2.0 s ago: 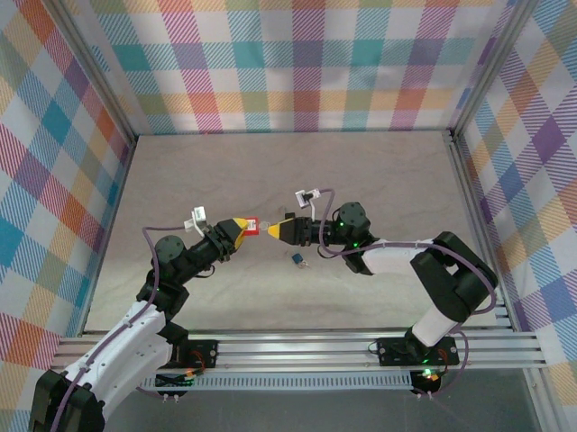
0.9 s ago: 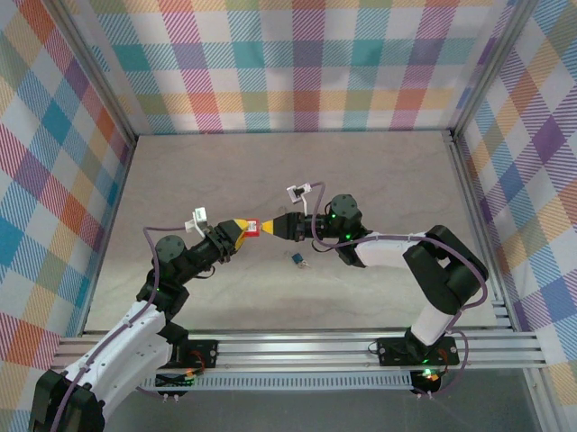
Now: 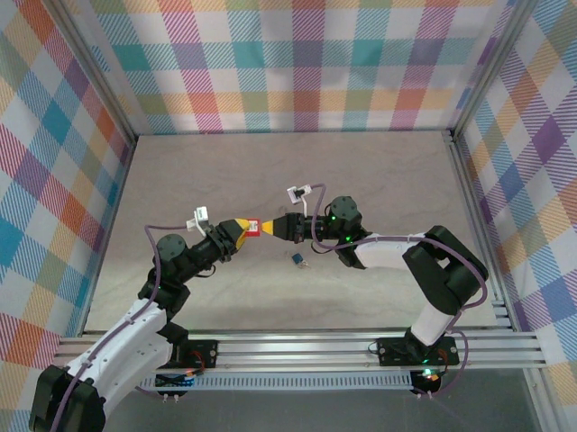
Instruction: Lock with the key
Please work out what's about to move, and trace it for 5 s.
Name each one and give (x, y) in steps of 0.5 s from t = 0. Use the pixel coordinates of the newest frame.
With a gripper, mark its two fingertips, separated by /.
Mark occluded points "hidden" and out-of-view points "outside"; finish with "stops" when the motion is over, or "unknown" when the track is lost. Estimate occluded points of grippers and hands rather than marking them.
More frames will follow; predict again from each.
robot's left gripper: (248, 226)/(248, 223) (249, 227)/(249, 224) (251, 227)/(250, 224) (251, 230)/(250, 227) (239, 219)/(237, 216) (248, 221)/(248, 218) (251, 227)/(252, 224) stops
robot's right gripper: (263, 227)/(263, 227) (266, 227)/(266, 226) (269, 227)/(269, 226) (272, 229)/(272, 229) (284, 223)/(284, 223) (279, 223)/(282, 222) (271, 231)/(273, 232) (266, 231)/(267, 232) stops

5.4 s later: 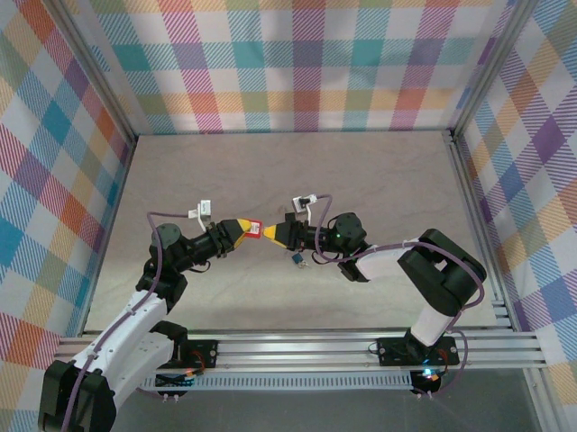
red padlock: (252, 229) (251, 229) (253, 234) (252, 234) (243, 223) (245, 223) (258, 222) (272, 219) (275, 221) (277, 224) (278, 225)
silver key: (264, 230) (264, 230) (267, 237) (265, 236) (257, 225) (259, 225) (271, 225) (285, 223) (288, 225) (291, 228) (292, 229)
robot's left gripper: (249, 226)/(249, 224) (248, 226)/(249, 224) (249, 232)/(250, 229) (252, 235)/(252, 233) (238, 220)/(237, 217) (242, 223)/(242, 221) (256, 220)/(257, 218) (274, 216)/(274, 215) (273, 220)/(273, 219) (276, 223)/(275, 222) (279, 224)/(278, 221)
robot's right gripper: (265, 232)/(265, 233) (265, 233)/(265, 233) (269, 237)/(269, 237) (274, 242)/(274, 242) (285, 236)/(285, 237) (297, 228)/(311, 224) (308, 233)/(324, 230) (298, 239)/(306, 237) (294, 238)/(298, 234) (291, 240)/(293, 236) (291, 237)/(293, 235)

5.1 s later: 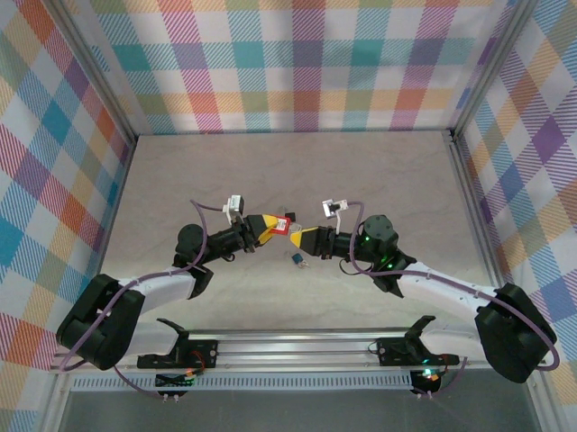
red padlock: (279, 225) (278, 232) (275, 230) (272, 227) (272, 227) (272, 227) (272, 227) (270, 229) (270, 233) (269, 234) (266, 231)
silver key: (292, 229) (291, 235) (288, 234) (285, 230) (285, 230) (285, 230) (284, 230) (283, 231) (284, 236) (283, 237) (279, 234)
robot's left gripper: (279, 224)/(278, 221) (278, 230)/(277, 228) (273, 227)/(272, 225) (271, 224)/(270, 222) (270, 224)/(270, 222) (270, 224)/(270, 222) (270, 224)/(270, 222) (267, 225)/(266, 223) (269, 231)/(268, 228) (267, 232)/(266, 230) (263, 229)/(262, 226)
robot's right gripper: (292, 236)/(294, 235) (292, 226)/(294, 226) (290, 227)/(293, 228) (288, 231)/(291, 232) (286, 230)/(288, 231) (284, 232)/(285, 232) (282, 229)/(283, 229) (282, 229)/(282, 229) (285, 235)/(285, 235) stops

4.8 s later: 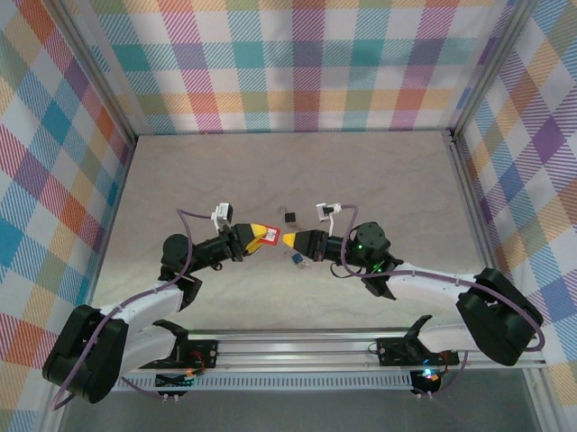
red padlock: (269, 234) (261, 227) (253, 220) (255, 222) (255, 223) (257, 223) (257, 224) (256, 224) (241, 211) (255, 222) (255, 225)
silver key: (282, 238) (275, 229) (268, 220) (268, 223) (269, 224) (270, 225) (270, 225) (270, 226) (255, 209) (269, 221) (268, 222)
robot's left gripper: (265, 230)/(264, 228) (253, 217)/(252, 214) (251, 217)/(250, 215) (254, 221)/(253, 218) (254, 222)/(253, 219) (254, 221)/(253, 219) (259, 226)/(258, 224) (252, 220)/(250, 217) (239, 209)/(237, 206) (253, 220)/(253, 218) (257, 227)/(256, 226)
robot's right gripper: (286, 236)/(286, 236) (279, 235)/(280, 235) (273, 229)/(276, 229) (267, 225)/(270, 226) (266, 224)/(268, 225) (268, 224)/(268, 224) (277, 231)/(277, 231) (285, 230)/(285, 230) (286, 227)/(293, 227) (272, 223)/(279, 225) (274, 221)/(277, 223)

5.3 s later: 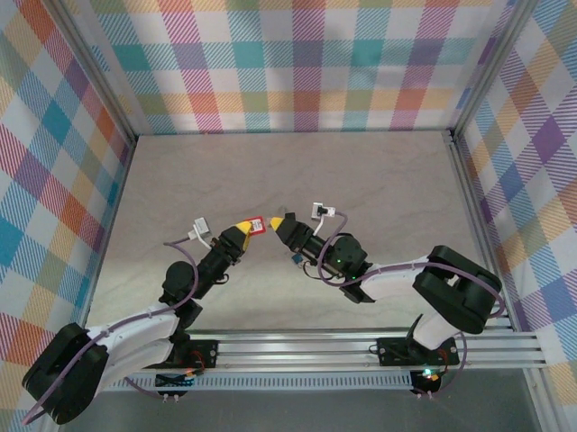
red padlock: (254, 226) (256, 227) (256, 226) (254, 225) (252, 224) (261, 231) (260, 235) (250, 236) (248, 238) stops
silver key: (267, 222) (269, 222) (268, 221) (266, 219) (263, 217) (282, 214) (325, 188) (332, 209) (322, 232) (312, 254) (305, 273)
robot's left gripper: (250, 225)/(250, 224) (252, 226)/(252, 225) (252, 226)/(252, 225) (249, 225)/(248, 224) (249, 226)/(248, 225) (258, 232)/(258, 232) (255, 235)/(256, 235) (244, 238)/(247, 236) (239, 250)/(242, 249) (239, 245)/(242, 243) (240, 237)/(243, 235)
robot's right gripper: (273, 220)/(275, 222) (270, 218)/(272, 219) (267, 217)/(268, 218) (263, 213)/(263, 213) (266, 209)/(266, 209) (279, 211)/(279, 211) (331, 181)/(331, 181) (334, 203)/(334, 203) (315, 237)/(315, 237) (306, 256)/(306, 256) (304, 265)/(304, 265)

